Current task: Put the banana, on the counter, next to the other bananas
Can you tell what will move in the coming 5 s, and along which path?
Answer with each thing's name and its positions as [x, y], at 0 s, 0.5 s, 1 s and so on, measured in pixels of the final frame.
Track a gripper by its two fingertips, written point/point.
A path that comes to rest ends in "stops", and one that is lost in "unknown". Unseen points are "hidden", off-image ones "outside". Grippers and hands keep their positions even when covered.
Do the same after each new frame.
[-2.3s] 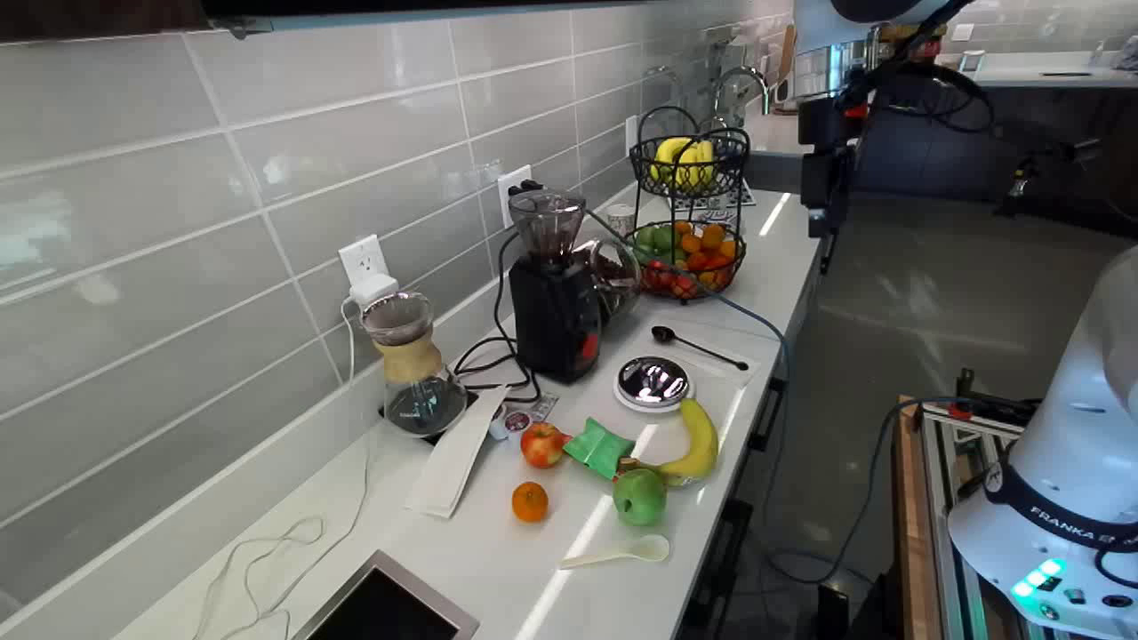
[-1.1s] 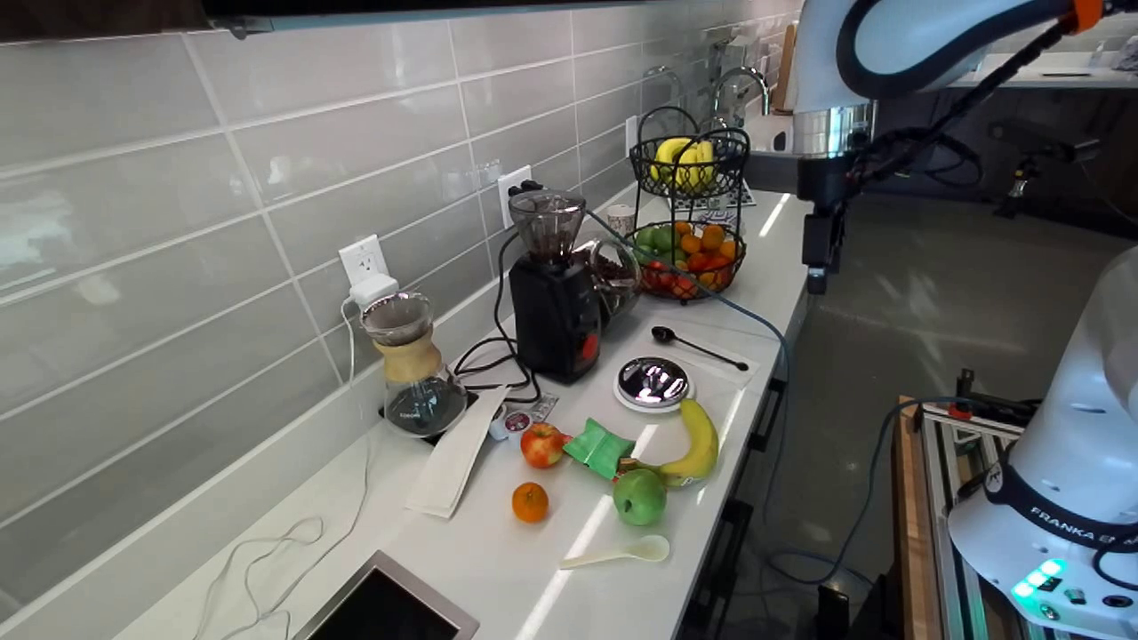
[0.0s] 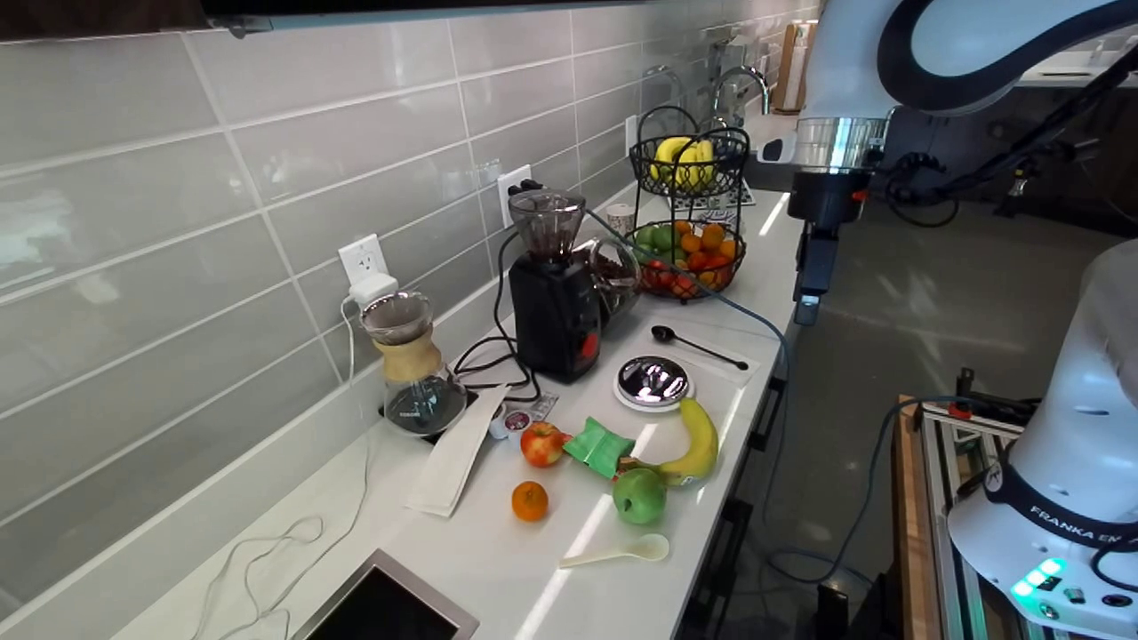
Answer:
gripper: [801, 303]/[804, 324] [795, 297]/[792, 321] [726, 290]/[699, 317] [746, 339]/[707, 363] [759, 399]/[720, 423] [761, 404]/[724, 432] [745, 413]/[710, 444] [731, 416]/[695, 444] [716, 426]/[687, 445] [706, 427]/[688, 438] [707, 424]/[689, 433]

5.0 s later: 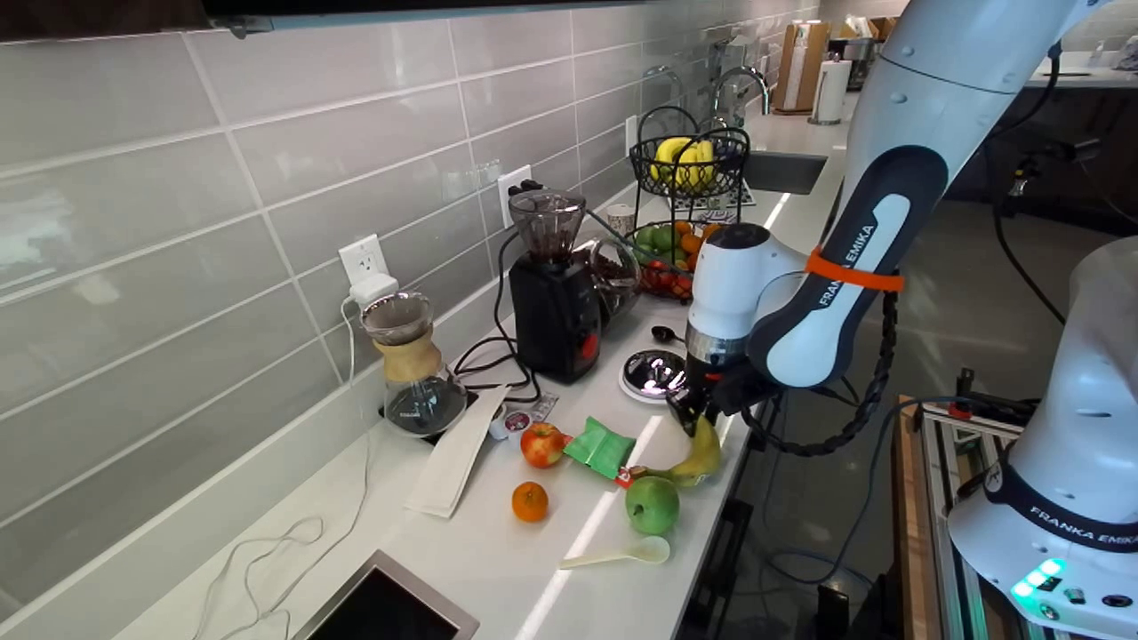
yellow banana: [693, 448] [692, 440] [692, 439] [692, 439] [692, 439] [692, 439] [692, 442] [690, 443] [691, 441] [687, 417] [680, 384]
gripper: [707, 424]/[689, 433] [702, 354]/[684, 361] [708, 350]/[673, 364] [763, 396]/[719, 420] [744, 408]/[701, 428] [737, 425]/[694, 442] [714, 435]/[690, 444] [724, 431]/[681, 445] [713, 436]/[689, 443] [707, 423]/[686, 426] [691, 383]/[672, 384]

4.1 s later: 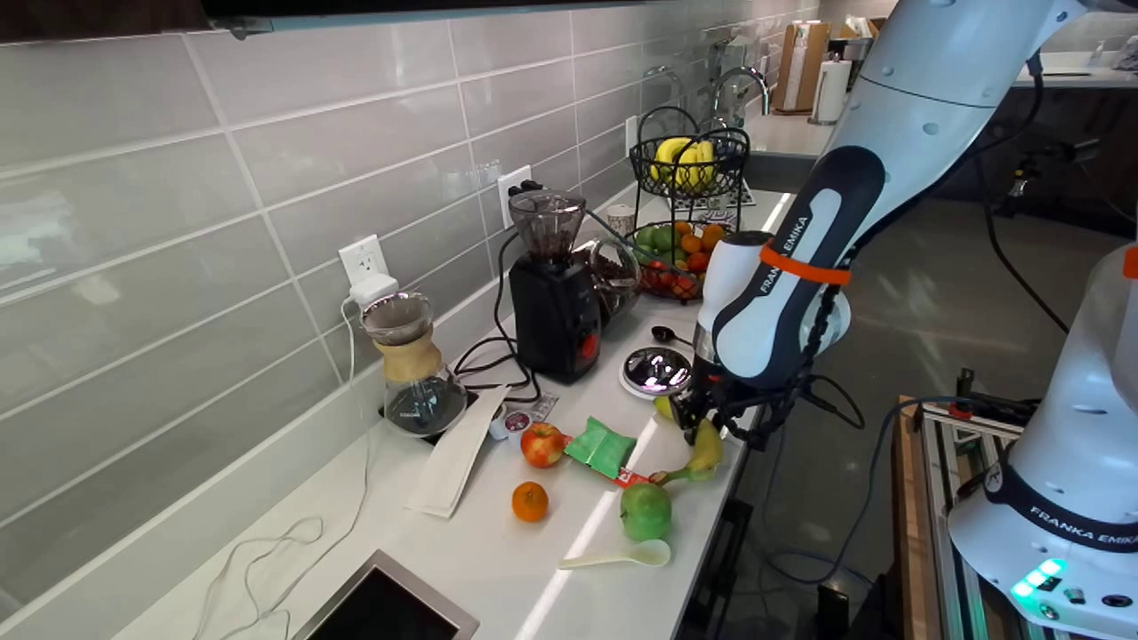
yellow banana: [692, 441] [685, 408] [678, 376] [676, 345] [683, 314] [684, 260] [679, 214] [669, 176] [676, 143] [683, 127] [686, 122]
gripper: [711, 435]/[690, 441] [703, 414]/[683, 416] [688, 377]/[669, 378] [689, 334]/[671, 339] [695, 321]/[677, 326] [696, 276]/[678, 277] [700, 214]/[681, 212] [691, 186]/[670, 179] [700, 155]/[681, 143] [715, 136]/[699, 122] [712, 133]/[698, 119]

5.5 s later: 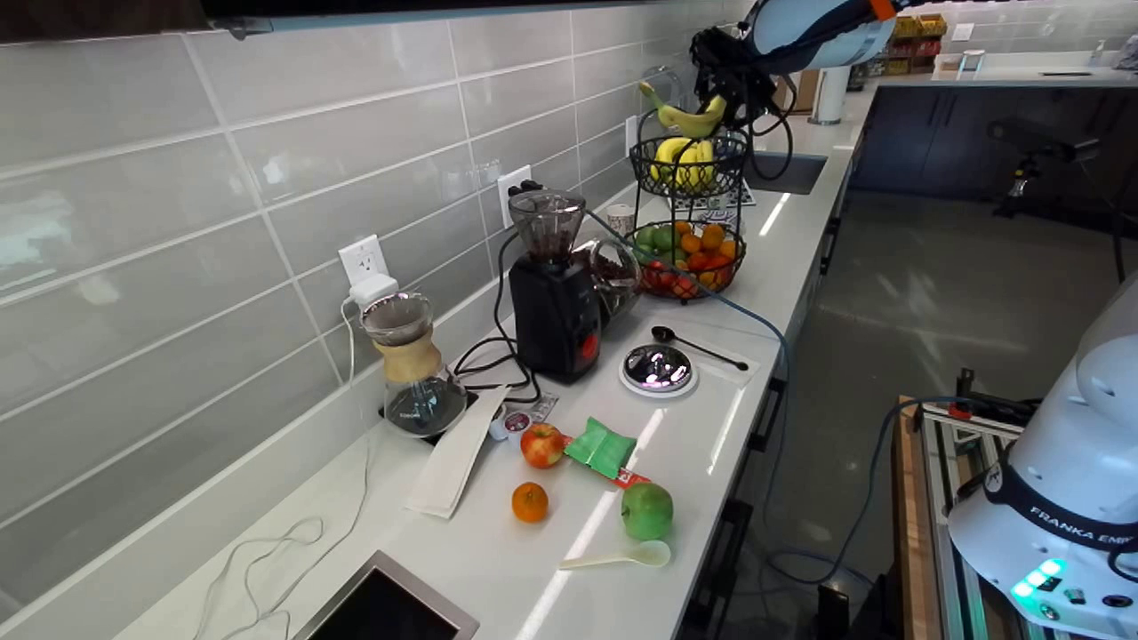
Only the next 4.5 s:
yellow banana: [688, 117] [693, 106] [706, 94] [686, 109] [680, 120] [668, 135] [657, 148] stops
gripper: [713, 134]/[698, 120] [720, 122]/[704, 109] [732, 112]/[717, 99] [714, 127]/[699, 115] [710, 136]/[697, 124] [695, 151]/[681, 139] [685, 148]/[662, 128] [691, 131]/[661, 104] [711, 108]/[674, 87] [726, 114]/[683, 104]

